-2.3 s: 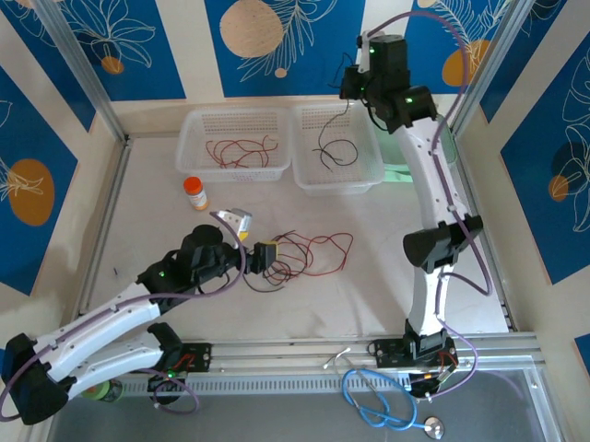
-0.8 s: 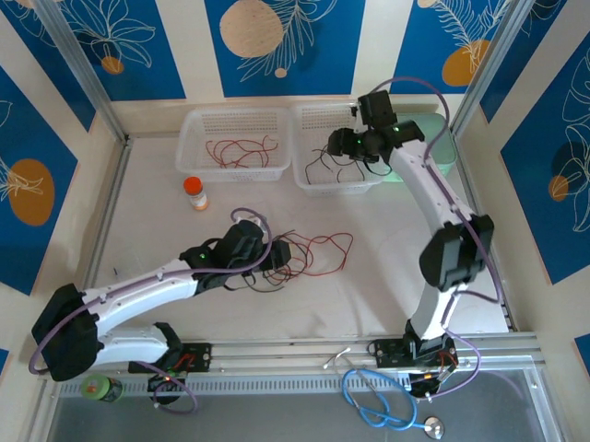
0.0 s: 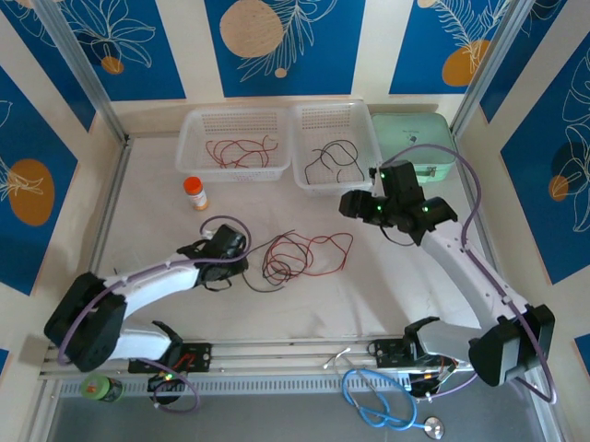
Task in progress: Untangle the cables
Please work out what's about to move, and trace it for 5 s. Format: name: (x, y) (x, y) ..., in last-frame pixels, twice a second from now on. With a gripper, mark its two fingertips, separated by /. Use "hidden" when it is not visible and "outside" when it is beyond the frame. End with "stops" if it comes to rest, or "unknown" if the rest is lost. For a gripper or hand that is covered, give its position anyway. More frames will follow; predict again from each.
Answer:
black cable: (275, 262) (276, 262) (277, 262) (279, 259) (279, 236) (284, 207) (291, 187) (298, 166) (321, 144) (325, 156) (328, 162)
red cable: (290, 255) (290, 255) (290, 255) (290, 255) (289, 251) (288, 242) (288, 236) stops
black cable: (278, 266) (278, 266) (278, 266) (278, 266) (273, 262) (269, 251) (268, 243) stops
robot's left gripper: (226, 267)/(240, 261) (229, 267)/(242, 265) (242, 245)/(258, 245) (249, 256)/(255, 257) (252, 237)/(253, 237) (264, 187)/(264, 187) (269, 173)/(269, 173) (275, 152)/(276, 152) (302, 128)/(303, 128) (317, 133)/(317, 133) (311, 153)/(329, 161)
robot's right gripper: (345, 205)/(365, 210) (354, 216)/(373, 221) (354, 217)/(374, 223) (357, 221)/(376, 226) (356, 224)/(375, 231) (324, 241)/(344, 249) (313, 241)/(324, 258) (312, 233)/(325, 249) (340, 254)/(359, 263) (337, 261)/(356, 270) (332, 263)/(352, 270)

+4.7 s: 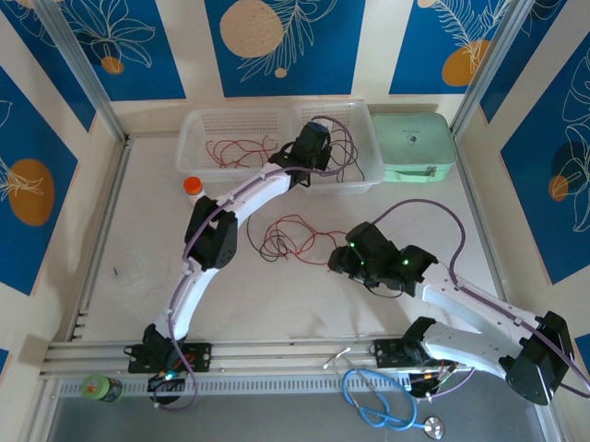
red cable: (288, 235) (288, 235) (288, 235) (287, 219) (286, 203) (288, 189) (292, 178) (291, 178) (289, 181) (283, 175) (272, 157)
red cable: (312, 248) (312, 248) (312, 248) (309, 241) (307, 234) (306, 231) stops
black cable: (268, 243) (268, 243) (268, 243) (275, 233) (281, 223) (289, 222) (296, 226) stops
robot's left gripper: (318, 146)/(319, 147) (311, 146)/(333, 155) (256, 133)/(289, 139) (212, 202)/(244, 203) (217, 221)/(246, 224) (244, 220)/(267, 231) (276, 204)/(297, 226) (288, 189)/(309, 214) (294, 184)/(298, 189) (291, 168)/(291, 169) (259, 113)/(260, 113)
robot's right gripper: (336, 262)/(356, 270) (326, 265)/(347, 271) (297, 256)/(315, 251) (290, 244)/(299, 240) (294, 226)/(294, 226) (311, 165)/(311, 165) (312, 166)/(312, 166) (300, 171)/(300, 171) (298, 174)/(298, 174) (299, 177)/(313, 183) (330, 215)/(351, 221)

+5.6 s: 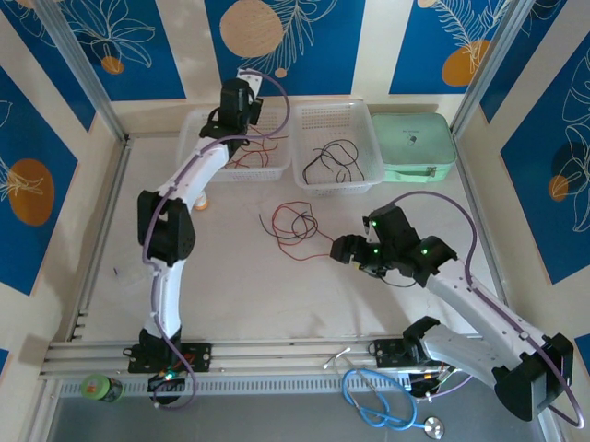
red cable: (258, 134) (256, 143) (254, 151) stops
red cable: (301, 231) (301, 231) (301, 231) (301, 233) (300, 235) (300, 235) (295, 245) (291, 242) (309, 243) (314, 246) (299, 259)
black cable: (295, 227) (295, 227) (295, 227) (295, 227) (295, 227) (295, 227) (289, 232) (284, 238) (300, 253) (297, 261) (297, 260)
robot's left gripper: (243, 94)/(244, 94) (244, 134)/(249, 136) (232, 133)/(257, 139) (222, 110)/(257, 117) (227, 133)/(261, 143) (225, 141)/(259, 152) (235, 163)/(268, 176) (247, 197)/(278, 213) (253, 209)/(282, 229) (283, 208)/(304, 241) (301, 209)/(319, 244)
robot's right gripper: (334, 253)/(355, 262) (327, 243)/(346, 249) (321, 232)/(339, 233) (318, 248)/(337, 256) (316, 254)/(334, 264) (324, 257)/(344, 266) (334, 267)/(334, 267) (325, 243)/(325, 243) (332, 216)/(333, 216) (326, 205)/(327, 205) (319, 207)/(319, 207)

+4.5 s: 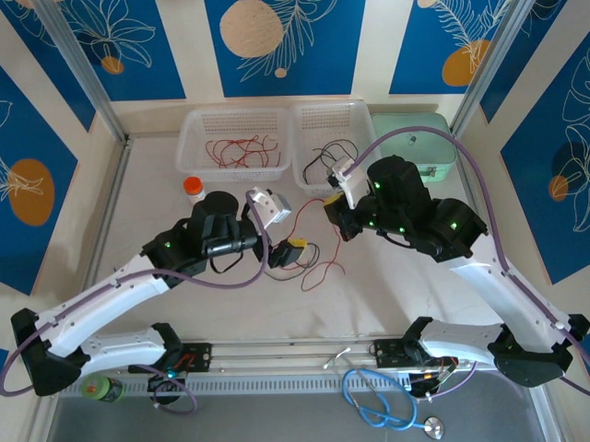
red cable: (314, 246) (299, 259) (311, 244) (319, 232) (319, 225) (329, 221) (330, 221) (332, 219) (323, 221) (318, 214) (322, 228)
robot's left gripper: (284, 208)/(305, 241) (302, 209)/(319, 244) (320, 213)/(335, 248) (327, 212)/(343, 245) (328, 209)/(343, 232) (317, 213)/(324, 223) (321, 222)/(322, 223) (326, 231)/(330, 240) (331, 228)/(337, 239) (329, 229)/(335, 239) (280, 214)/(300, 235)
robot's right gripper: (326, 205)/(326, 205) (319, 207)/(319, 207) (318, 187)/(318, 187) (334, 174)/(334, 174) (346, 174)/(346, 174) (364, 173)/(364, 173) (364, 173)/(364, 173) (356, 166)/(356, 166) (338, 172)/(338, 172) (329, 169)/(329, 169) (350, 181)/(350, 181)

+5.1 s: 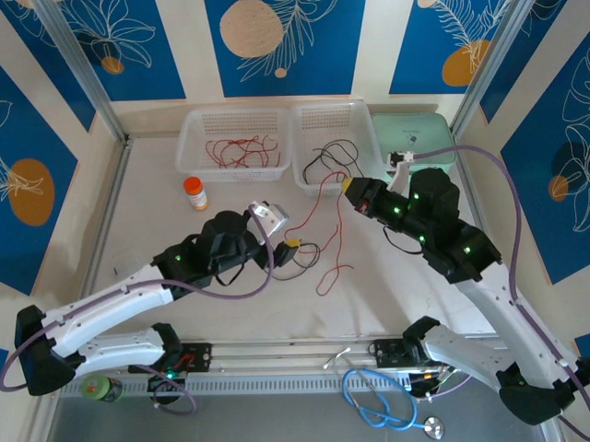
red cable: (324, 232) (318, 233) (313, 233) (307, 234) (297, 227) (296, 218) (295, 200) (267, 140) (253, 122) (254, 134) (255, 144)
robot's left gripper: (275, 217)/(296, 240) (287, 199)/(311, 232) (317, 187)/(340, 220) (307, 190)/(328, 209) (306, 192)/(318, 203) (309, 197)/(311, 198) (303, 183)/(303, 183) (266, 113)/(266, 114) (247, 71)/(247, 71) (253, 120)/(253, 120) (233, 134)/(261, 141)
robot's right gripper: (346, 183)/(346, 183) (339, 189)/(339, 189) (328, 193)/(329, 193) (330, 191)/(330, 191) (330, 191)/(330, 191) (330, 189)/(330, 190) (324, 188)/(337, 193) (332, 205)/(354, 214) (318, 229)/(343, 239) (306, 245)/(329, 251) (305, 250)/(327, 254)

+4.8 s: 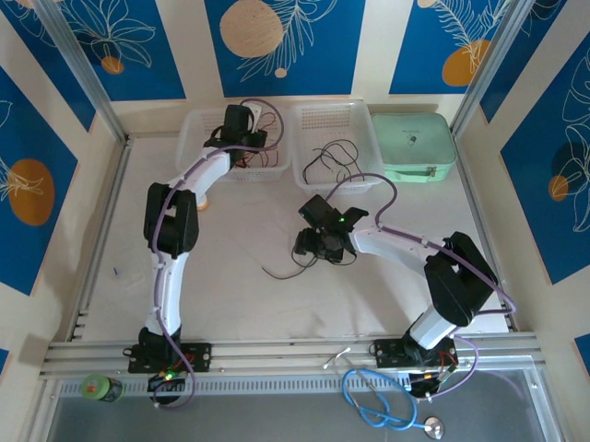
black cable: (297, 260) (297, 260) (296, 258) (295, 250) (305, 224) (327, 165) (336, 154) (333, 162) stops
robot's left gripper: (242, 130)/(259, 136) (233, 128)/(261, 136) (206, 141)/(239, 145) (180, 185)/(216, 184) (178, 216)/(213, 213) (184, 212)/(216, 210) (184, 209)/(216, 210) (176, 212)/(210, 213) (151, 208)/(189, 203) (163, 227)/(197, 226) (168, 210)/(201, 210)
robot's right gripper: (304, 249)/(326, 254) (305, 250)/(326, 253) (307, 246)/(326, 247) (316, 248)/(317, 248) (320, 217)/(320, 217) (352, 150)/(352, 150) (356, 140)/(356, 140) (343, 142)/(360, 144) (380, 134)/(405, 138) (385, 204)/(419, 206) (376, 213)/(408, 214)

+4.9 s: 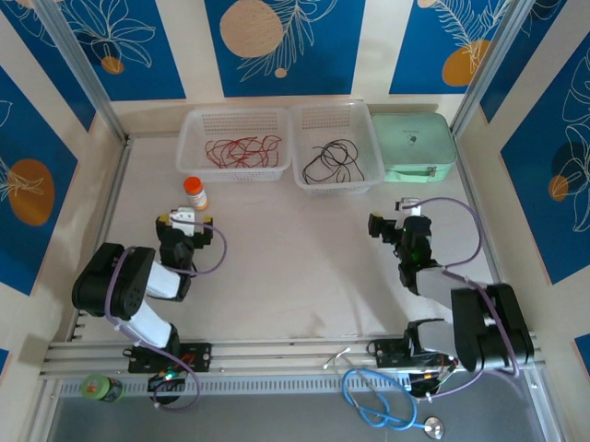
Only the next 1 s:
robot's right gripper: (379, 215)/(411, 216) (376, 202)/(406, 201) (373, 204)/(402, 202)

